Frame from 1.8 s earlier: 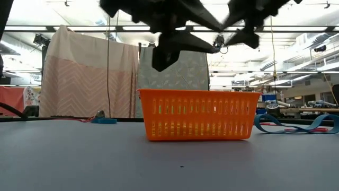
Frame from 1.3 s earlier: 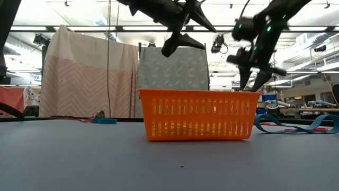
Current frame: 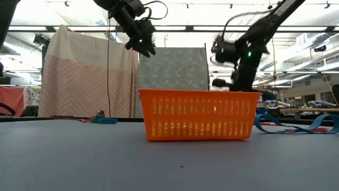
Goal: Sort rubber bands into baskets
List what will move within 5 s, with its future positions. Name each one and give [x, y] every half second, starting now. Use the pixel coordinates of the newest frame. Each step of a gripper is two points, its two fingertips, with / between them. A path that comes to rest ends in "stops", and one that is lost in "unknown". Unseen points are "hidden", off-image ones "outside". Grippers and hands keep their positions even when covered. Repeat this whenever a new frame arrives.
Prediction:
orange plastic basket: [199, 115] [199, 115] [199, 115] [199, 115] [199, 115] [199, 115] [199, 115] [199, 115] [198, 115] [188, 115] [182, 115]
blue rubber band: [298, 125] [298, 125] [298, 125] [298, 125] [298, 125] [299, 125] [301, 126] [304, 129] [304, 129] [272, 89] hidden
robot's left gripper: [149, 56]/[155, 54] [150, 54]/[155, 50] [156, 51]/[161, 46] [158, 50]/[163, 45] [158, 51]/[162, 45] [159, 51]/[163, 45] [164, 48]/[169, 41] [165, 46]/[166, 36] [183, 44]/[185, 27] outside outside
robot's right gripper: [234, 114]/[235, 115] [203, 39]/[203, 40] outside outside outside [274, 74]/[264, 86] [281, 127]/[264, 127] [293, 128]/[271, 127] [298, 140]/[279, 137] [227, 75]/[226, 75] [257, 4]/[257, 5]

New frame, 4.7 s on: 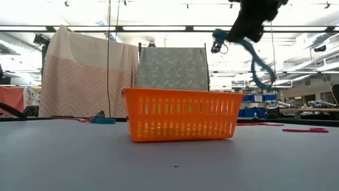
blue rubber band: [104, 120] [104, 120] [104, 120] [104, 120] [104, 120] [104, 120] [104, 120] [134, 104] [209, 62] [291, 23] hidden
robot's left gripper: outside outside outside [152, 1]/outside [136, 14]/[142, 6] [112, 96]/[120, 93] [108, 126]/[115, 126] [122, 107]/[122, 107] [175, 17]/[175, 17] outside outside
robot's right gripper: [228, 41]/[228, 42] outside outside outside outside outside outside outside outside outside outside

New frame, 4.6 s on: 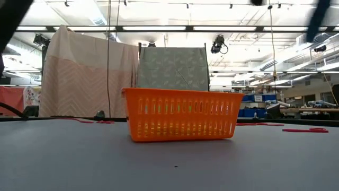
robot's left gripper: outside outside outside outside [224, 54]/[228, 40] [126, 47]/[119, 35] outside outside outside [96, 47]/[96, 47] outside

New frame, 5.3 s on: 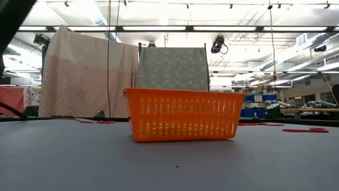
robot's left gripper: outside outside outside outside [230, 44]/[231, 30] [72, 36]/[40, 11] outside outside outside [104, 9]/[104, 9] outside

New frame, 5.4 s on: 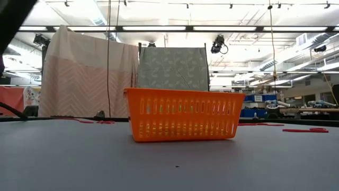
orange plastic basket: [184, 115] [184, 115] [184, 115] [184, 115] [184, 115] [184, 115] [184, 115] [178, 114] [169, 114] stops
blue rubber band: hidden hidden hidden [331, 105] [332, 119] hidden hidden hidden hidden hidden hidden
robot's left gripper: outside outside outside outside [279, 90]/[286, 78] outside outside outside outside outside outside

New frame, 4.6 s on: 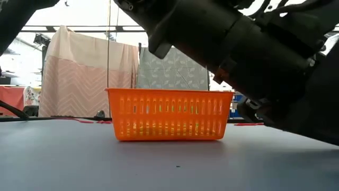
robot's left gripper: outside outside outside outside outside outside [260, 44]/[269, 27] outside [134, 22]/outside [134, 15]/outside [134, 14]/outside
robot's right gripper: outside outside outside outside outside outside outside outside outside [258, 81]/[257, 87] [312, 124]/[300, 118]

